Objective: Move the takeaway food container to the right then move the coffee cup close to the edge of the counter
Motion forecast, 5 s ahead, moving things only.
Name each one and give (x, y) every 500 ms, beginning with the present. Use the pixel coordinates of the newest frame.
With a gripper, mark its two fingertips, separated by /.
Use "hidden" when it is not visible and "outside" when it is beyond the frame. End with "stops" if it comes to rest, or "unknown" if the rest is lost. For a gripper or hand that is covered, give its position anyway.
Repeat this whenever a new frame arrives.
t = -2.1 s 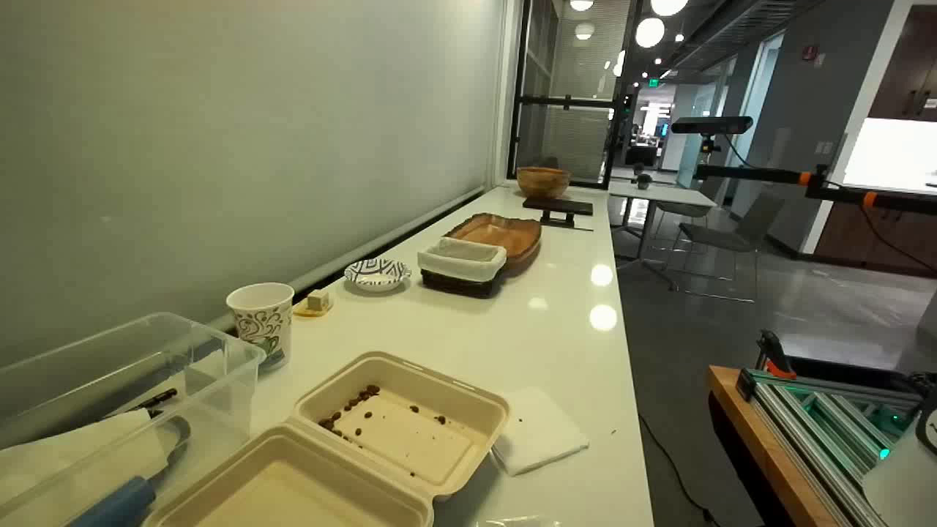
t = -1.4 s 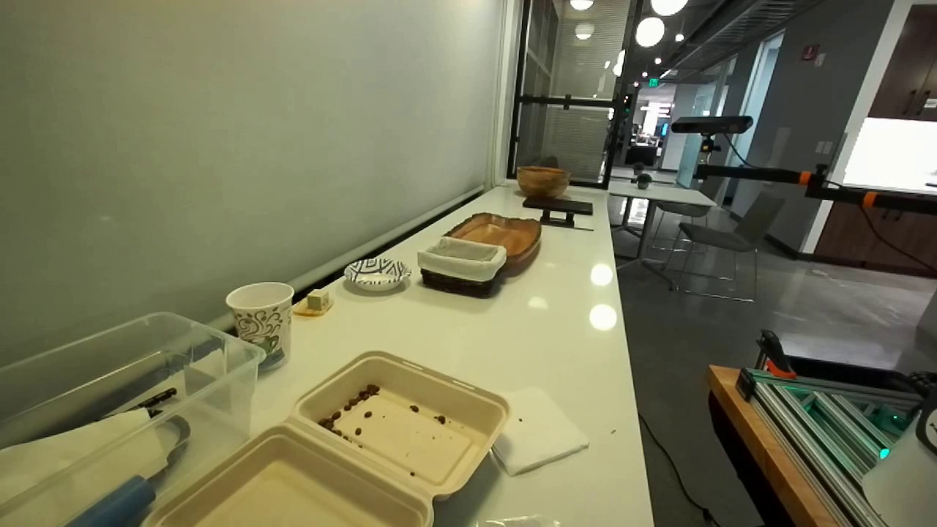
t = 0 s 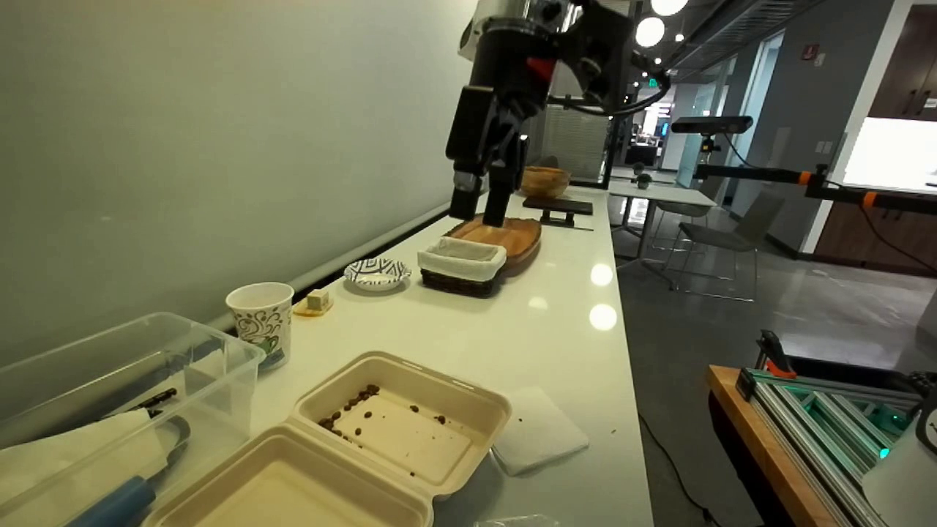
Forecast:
beige takeaway food container: (348, 465) (348, 465) (348, 465) (348, 465) (348, 465) (348, 465) (348, 465) (346, 471) (351, 475) (397, 449) (468, 401)
clear plastic wrapper: (518, 523) (518, 523) (518, 523) (518, 523) (518, 523) (518, 523) (518, 523) (518, 523) (518, 523) (542, 519) (591, 511)
gripper: (491, 228)/(464, 223) (484, 235)/(459, 233) (468, 244)/(463, 249) (449, 265)/(444, 269) (446, 269)/(439, 271) (434, 317)/(415, 316) (406, 349)/(379, 346) (388, 372)/(369, 369) (379, 380)/(377, 380) (423, 368)/(421, 368) (467, 319)/(466, 319)

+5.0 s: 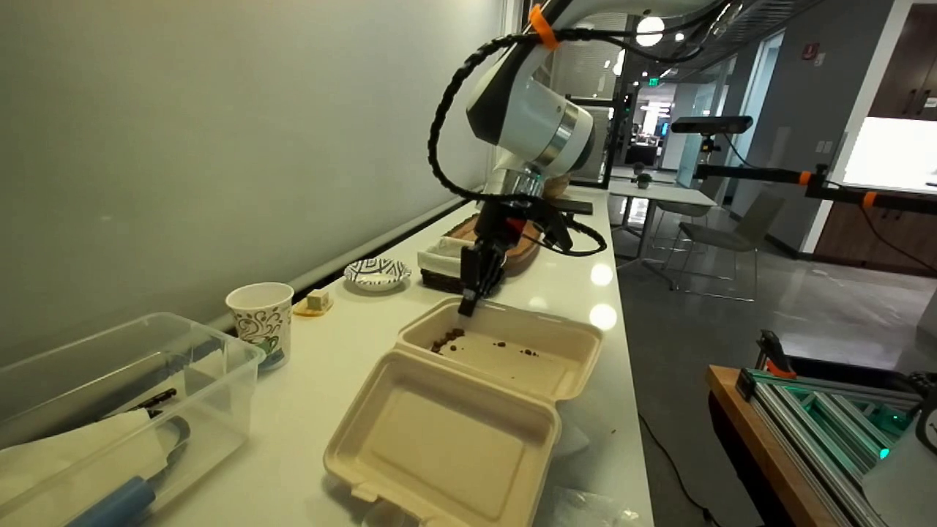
beige takeaway food container: (468, 401) (459, 356) (450, 310) (435, 288) (411, 314) (399, 324) stops
gripper: (467, 319)/(466, 319) (490, 274)/(489, 274) (504, 259)/(503, 258) (500, 275)/(499, 273) (490, 306)/(488, 305) (490, 322)/(473, 306) (514, 315)/(472, 295) (515, 302)/(471, 290) (504, 279)/(468, 280) (436, 243)/(400, 252) (378, 251)/(333, 257)

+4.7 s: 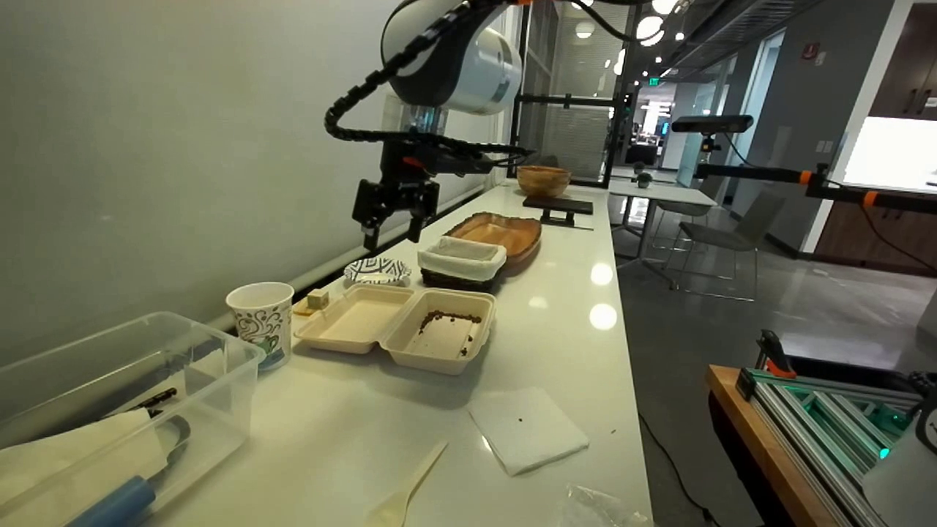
patterned paper coffee cup: (263, 325) (263, 325) (263, 325) (265, 325) (290, 323) (367, 319) (445, 315) (479, 321) (464, 337) (450, 353) (436, 364)
gripper: (412, 242)/(373, 250) (366, 260)/(320, 264) (333, 286)/(284, 289) (309, 300)/(286, 301) (292, 299)/(290, 299) (295, 292)/(292, 292) (420, 289)/(419, 289) (478, 281)/(478, 282) (453, 296)/(452, 297) (451, 321)/(450, 322) (437, 326)/(437, 327)

